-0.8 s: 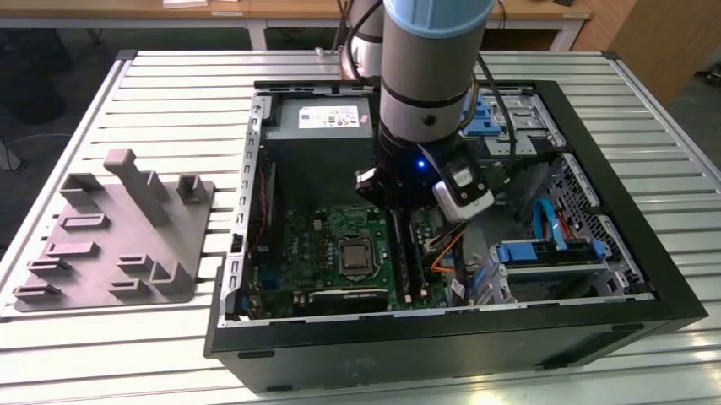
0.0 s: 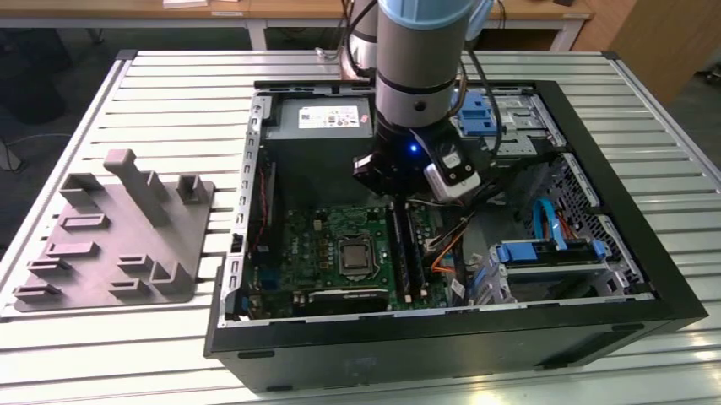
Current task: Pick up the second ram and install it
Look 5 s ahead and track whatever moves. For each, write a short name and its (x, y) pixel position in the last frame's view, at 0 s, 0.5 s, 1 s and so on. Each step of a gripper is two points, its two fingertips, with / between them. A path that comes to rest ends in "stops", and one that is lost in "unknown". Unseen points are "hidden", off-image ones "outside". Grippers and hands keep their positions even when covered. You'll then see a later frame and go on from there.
gripper: (404, 208)/(404, 208) (403, 211)/(403, 211) (403, 213)/(403, 213) (403, 214)/(403, 214) (404, 210)/(404, 210) (405, 215)/(405, 215) (407, 229)/(407, 229) (409, 245)/(409, 245) (412, 257)/(411, 257) stops

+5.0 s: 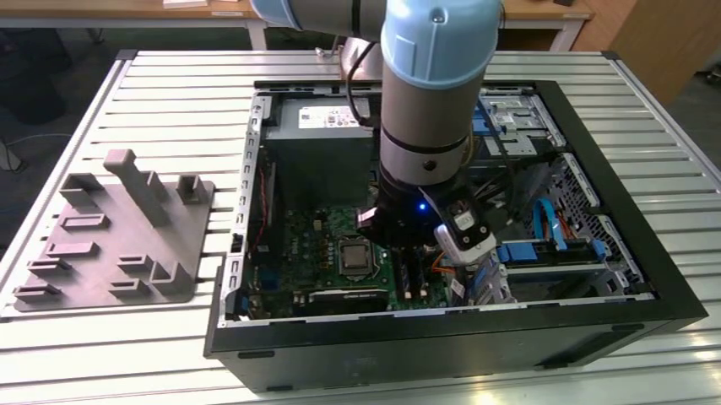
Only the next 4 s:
gripper: (412, 262)/(412, 262) (412, 263)/(412, 263) (412, 263)/(412, 263) (413, 260)/(413, 260) (413, 255)/(412, 255) (410, 243)/(410, 243) (410, 238)/(410, 238) (411, 232)/(411, 232) (411, 232)/(411, 232)

